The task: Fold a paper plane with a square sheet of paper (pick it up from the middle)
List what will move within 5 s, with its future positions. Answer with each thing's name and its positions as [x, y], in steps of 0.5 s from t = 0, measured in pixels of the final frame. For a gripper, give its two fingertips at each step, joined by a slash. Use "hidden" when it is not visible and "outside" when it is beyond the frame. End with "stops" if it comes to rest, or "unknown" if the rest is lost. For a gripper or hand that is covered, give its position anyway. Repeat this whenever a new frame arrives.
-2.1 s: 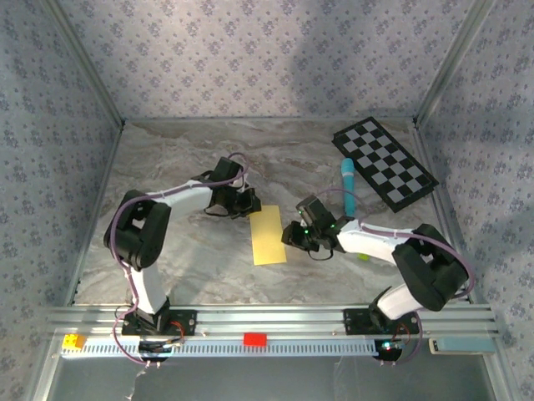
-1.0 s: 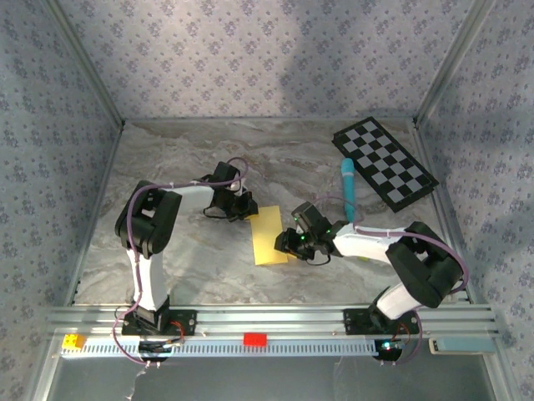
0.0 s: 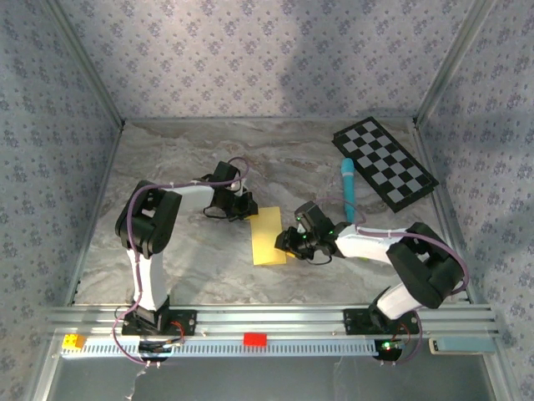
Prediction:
yellow sheet of paper: [267, 236] [267, 236] [267, 236] [267, 235] [270, 231] [272, 228] stops
robot's left gripper: [257, 215]/[258, 215] [257, 215]/[258, 215] [258, 215]/[259, 215] [258, 214]/[262, 212] [255, 203]/[263, 201] [261, 228]/[271, 232] [266, 244]/[277, 254] [273, 243]/[286, 259] [277, 243]/[287, 257] [280, 246]/[283, 249] [282, 246]/[282, 246]
robot's right gripper: [276, 247]/[284, 251] [274, 242]/[281, 246] [273, 237]/[279, 241] [275, 235]/[277, 237] [279, 233]/[279, 234] [280, 230]/[282, 232] stops

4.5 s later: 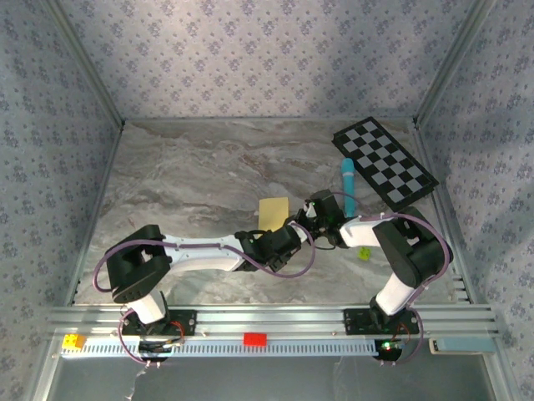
robot's left gripper: [280, 246]/[283, 249] [282, 246]/[282, 246] [282, 240]/[282, 240] [285, 239]/[285, 239] [285, 240]/[285, 240] [284, 241]/[284, 241] [276, 240]/[276, 240] [271, 239]/[271, 239] stops
robot's right gripper: [281, 228]/[282, 230] [281, 228]/[283, 230] [294, 221]/[303, 229] [305, 235]/[310, 238] [291, 244]/[292, 245] stops

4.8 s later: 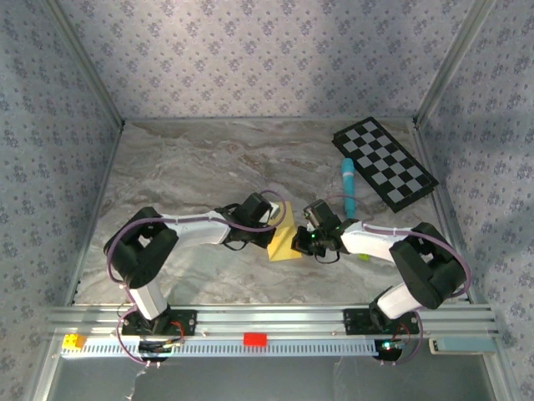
robot's right gripper: [294, 248]/[294, 248] [294, 248]/[294, 248] [294, 248]/[294, 248] [294, 247]/[294, 247] [289, 234]/[289, 234] [278, 235]/[278, 235] [278, 237]/[278, 237] [281, 237]/[281, 237] [287, 232]/[287, 232] [292, 225]/[292, 226] [299, 226]/[299, 226]

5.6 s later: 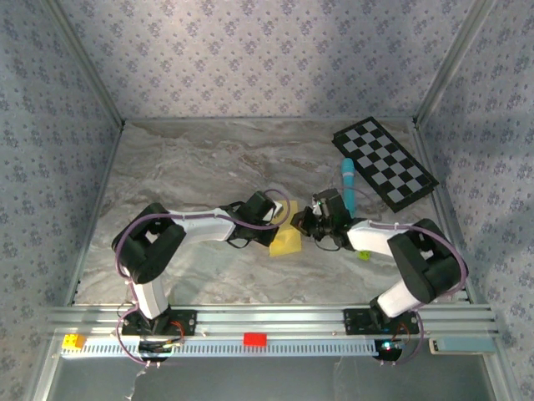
robot's left gripper: [272, 235]/[272, 235] [272, 235]/[272, 235] [266, 226]/[272, 228] [287, 240]/[287, 240] [286, 246]/[286, 246] [284, 249]/[284, 249] [280, 251]/[280, 251] [274, 255]/[274, 255] [266, 259]/[266, 259] [284, 243]/[284, 243] [279, 249]/[279, 249]
robot's right gripper: [291, 223]/[291, 223] [287, 233]/[287, 233] stops

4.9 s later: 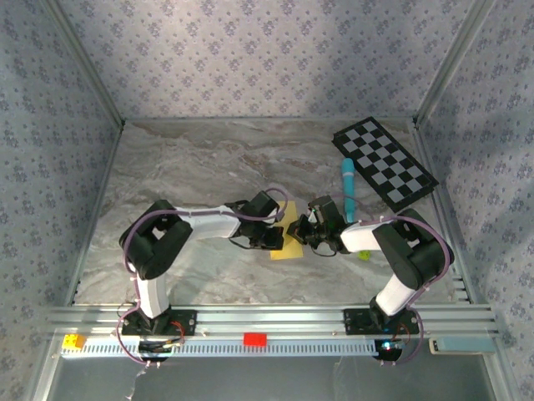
robot's left gripper: [280, 249]/[280, 249] [279, 249]/[279, 249] [278, 249]/[278, 249] [278, 249]/[278, 249] [276, 250]/[276, 250] [288, 239]/[288, 239] [282, 247]/[282, 247] [272, 252]/[273, 252] [283, 236]/[288, 235] [268, 242]/[270, 242] [275, 249]/[276, 249]

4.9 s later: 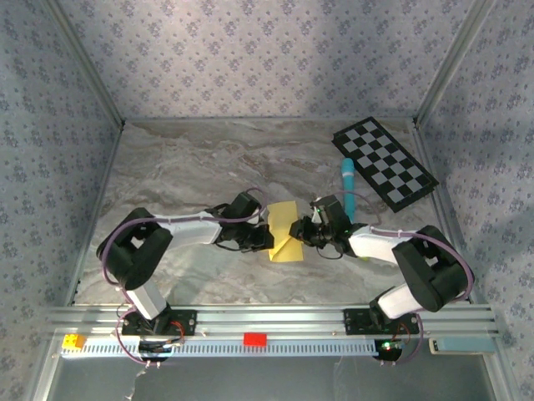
robot's left gripper: [272, 247]/[273, 247] [279, 249]/[280, 249] [282, 251]/[282, 251] [281, 247]/[283, 246] [276, 257]/[276, 257] [276, 257]/[277, 257] [276, 257]/[277, 257] [273, 259]/[273, 259] [272, 249]/[274, 249] [280, 234]/[281, 234] [279, 238]/[279, 238]
robot's right gripper: [289, 232]/[293, 234] [288, 233]/[291, 234] [287, 234]/[287, 234] [287, 233]/[287, 234] [287, 233]/[287, 233] [288, 231]/[289, 231] [288, 235]/[288, 235] [288, 234]/[288, 234] [288, 234]/[288, 234] [289, 231]/[292, 232] [296, 241]/[304, 245]

